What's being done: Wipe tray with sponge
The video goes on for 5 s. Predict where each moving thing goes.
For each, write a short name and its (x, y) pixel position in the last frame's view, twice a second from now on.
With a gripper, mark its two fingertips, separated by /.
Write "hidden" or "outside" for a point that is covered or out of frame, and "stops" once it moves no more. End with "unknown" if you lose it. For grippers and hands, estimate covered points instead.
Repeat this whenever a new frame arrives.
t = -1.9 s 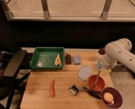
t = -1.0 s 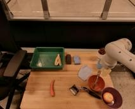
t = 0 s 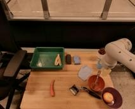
robot's right gripper: (104, 77)/(101, 64) (104, 75)/(101, 63) (96, 66)/(95, 55) (84, 62)/(89, 54) (84, 62)/(89, 54) (81, 61)/(88, 55) (77, 60)/(85, 55) (75, 61)/(82, 57) (75, 61)/(82, 57) (74, 61)/(82, 58) (73, 62)/(81, 59)

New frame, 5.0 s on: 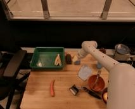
blue sponge: (77, 60) (77, 60) (76, 60) (76, 60) (73, 59) (69, 57) (62, 56) (54, 58) (53, 58) (47, 56) (42, 56)
robot's right gripper: (73, 62)/(81, 59) (73, 64)/(80, 61) (76, 63)/(78, 62) (76, 63)/(77, 62) (76, 60)/(77, 59) (75, 58)/(75, 57) (66, 59)/(66, 59) (57, 61)/(58, 61) (57, 61)/(58, 61) (51, 59)/(51, 59) (46, 59)/(46, 58)

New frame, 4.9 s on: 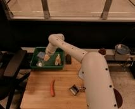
blue sponge: (42, 56) (42, 57) (44, 59) (45, 59) (46, 59) (44, 59) (41, 58) (42, 59) stops
robot's right gripper: (46, 59)/(46, 58) (45, 60)/(46, 60) (47, 62)/(48, 62) (49, 63)/(49, 62) (50, 62)/(50, 62) (50, 61)/(50, 60) (44, 61)/(44, 61) (45, 63)/(46, 62) stops

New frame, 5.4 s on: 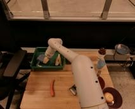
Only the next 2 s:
blue sponge: (42, 58) (43, 58) (47, 56) (42, 55) (45, 59)
robot's right gripper: (45, 62)/(45, 61) (47, 61)/(47, 61) (50, 59)/(51, 59) (46, 58)/(46, 58) (48, 62)/(48, 61)

